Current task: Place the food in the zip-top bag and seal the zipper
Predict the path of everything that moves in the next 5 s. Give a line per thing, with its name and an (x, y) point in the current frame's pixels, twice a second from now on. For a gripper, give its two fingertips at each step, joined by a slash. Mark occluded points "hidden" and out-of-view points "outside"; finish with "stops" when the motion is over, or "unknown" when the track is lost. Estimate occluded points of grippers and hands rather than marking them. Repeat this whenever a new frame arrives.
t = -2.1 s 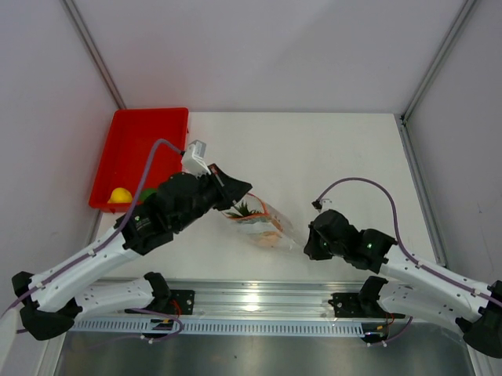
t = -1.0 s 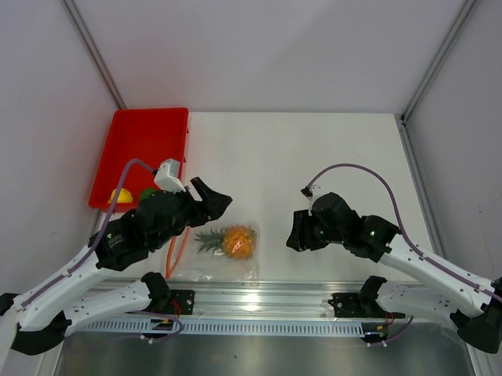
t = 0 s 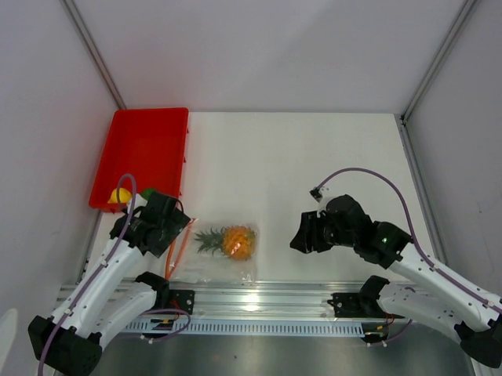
clear zip-top bag with orange zipper: (214, 251) (214, 251) (223, 249) (227, 249) (230, 247) (228, 245) (221, 225) (232, 227) (237, 231) (240, 233) (243, 234)
toy pineapple: (231, 241) (230, 242) (241, 241) (245, 242) (248, 241) (246, 241) (235, 234) (243, 234) (249, 238) (252, 240) (254, 241)
robot's left gripper: (166, 245)/(184, 222) (169, 245)/(186, 224) (185, 238)/(193, 230) (190, 241)/(206, 225) (200, 235)/(211, 225) (206, 220)/(206, 220) (232, 204)/(232, 204) (245, 214)/(245, 214) (252, 215)/(252, 215) (257, 218)/(257, 218) (258, 220)/(258, 220)
robot's right gripper: (291, 244)/(302, 241) (292, 244)/(303, 242) (292, 244)/(303, 242) (292, 244)/(302, 242) (292, 244)/(302, 242) (291, 245)/(301, 243) (280, 217)/(291, 215) (274, 194)/(287, 198) (253, 194)/(268, 199) (248, 205)/(264, 208) (255, 215)/(257, 216)

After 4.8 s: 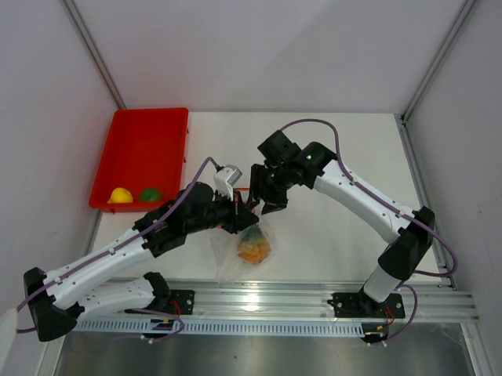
clear zip-top bag with orange zipper: (242, 233) (243, 235) (252, 232) (253, 232) (255, 232) (258, 230) (259, 228) stops
toy pineapple: (253, 240) (254, 241) (261, 230) (262, 229) (262, 228) (263, 227) (266, 226) stops
green-yellow mango: (150, 196) (150, 196) hidden hidden (150, 196) (150, 196) (151, 196) (150, 197) (148, 200) (154, 196) (188, 177)
robot's left gripper: (258, 218)/(258, 218) (258, 219)/(258, 220) (212, 192)/(236, 197) (149, 182)/(172, 163) (138, 196)/(151, 172) (143, 199)/(154, 177) (154, 205)/(162, 186) (151, 208)/(159, 186) (147, 211)/(152, 192) (148, 205)/(153, 190) (185, 184)/(197, 172)
robot's right gripper: (247, 209)/(261, 212) (258, 216)/(258, 216) (262, 212)/(262, 212) (262, 211)/(262, 211) (267, 213)/(267, 213) (269, 211)/(269, 211) (271, 210)/(271, 210) stops

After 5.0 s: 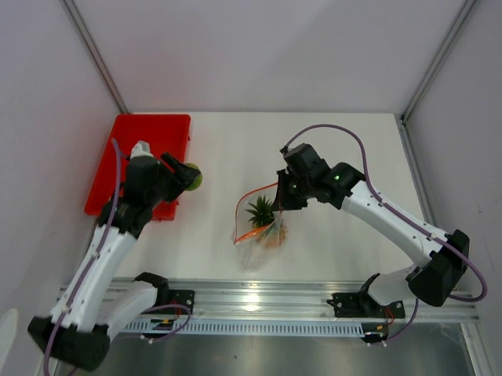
green-yellow mango: (190, 176) (244, 191) (250, 206) (251, 217) (254, 230) (260, 246) (261, 253) (258, 256) stops
robot's left gripper: (185, 184)/(197, 172) (242, 189)/(250, 197) (250, 207)/(258, 217) (248, 215)/(257, 227) (243, 210)/(257, 227) (226, 200)/(246, 211) (167, 198)/(191, 185) (127, 200)/(144, 176) (102, 201)/(118, 181) (107, 207)/(124, 192) (113, 200)/(120, 194)

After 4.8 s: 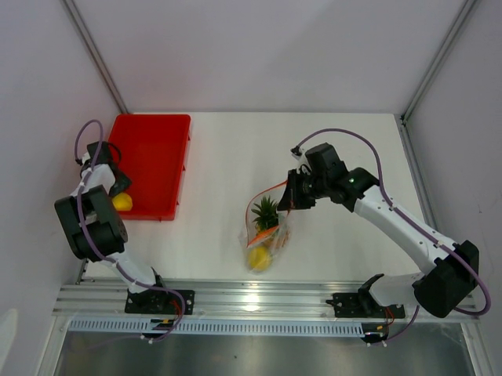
yellow pear: (121, 202) (124, 203) (127, 204) (130, 204) (133, 205) (138, 205) (150, 202) (157, 195) stops
robot's left gripper: (108, 202)/(123, 191) (121, 196)/(121, 196) (114, 196)/(127, 186) (117, 207)/(135, 191) (123, 210)/(137, 196) (124, 208)/(137, 195) (140, 193)/(140, 193) (131, 199)/(147, 181) (140, 206)/(152, 183) (149, 207)/(156, 183) (155, 208)/(159, 189)

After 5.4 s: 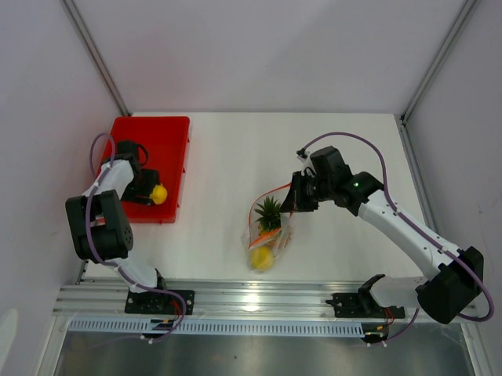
toy pineapple: (273, 225) (274, 225) (274, 225) (274, 225) (275, 225) (277, 224) (279, 223) (282, 222) stops
yellow pear: (156, 194) (195, 173) (248, 191) (270, 205) (274, 212) (272, 221) (267, 246) stops
robot's left gripper: (154, 203)/(158, 186) (177, 179)/(188, 166) (246, 189)/(253, 198) (265, 205)/(274, 213) (265, 212)/(277, 217) (252, 219)/(271, 225) (241, 217)/(262, 223) (237, 213)/(258, 224) (264, 196)/(284, 215) (263, 196)/(280, 212) (252, 180)/(273, 196)

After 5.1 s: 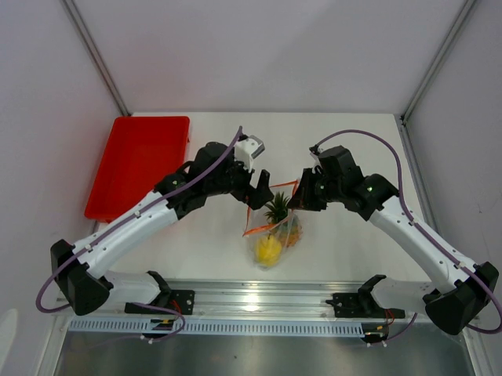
clear zip-top bag with orange zipper: (273, 224) (276, 231) (276, 231) (279, 229) (279, 229) (279, 230) (270, 235) (267, 244) (262, 244) stops
toy pineapple: (285, 223) (282, 225) (282, 225) (282, 226) (283, 226) (285, 226) (279, 231) (277, 238) (272, 239) (274, 242) (278, 245)
green-yellow mango: (267, 254) (270, 257) (270, 257) (270, 257) (270, 257) (269, 257) (261, 262) (257, 272) stops
yellow pear: (269, 248) (273, 251) (273, 251) (273, 251) (273, 251) (272, 252) (263, 256) (258, 264) stops
robot's left gripper: (253, 180)/(273, 196) (280, 209)/(287, 229) (276, 212)/(291, 232) (272, 209)/(288, 225) (274, 214)/(290, 229) (283, 225)/(283, 226) (266, 223)/(266, 223) (265, 229)/(265, 229) (262, 231)/(262, 231) (251, 219)/(259, 234) (271, 192)/(281, 217)
robot's right gripper: (288, 205)/(288, 205) (285, 201)/(290, 202) (280, 200)/(291, 203) (300, 190)/(311, 194) (315, 186)/(325, 190) (307, 192)/(314, 195) (307, 191)/(310, 191) (298, 195)/(301, 192) (286, 205)/(287, 203) (287, 205)/(287, 205) (290, 206)/(290, 206)

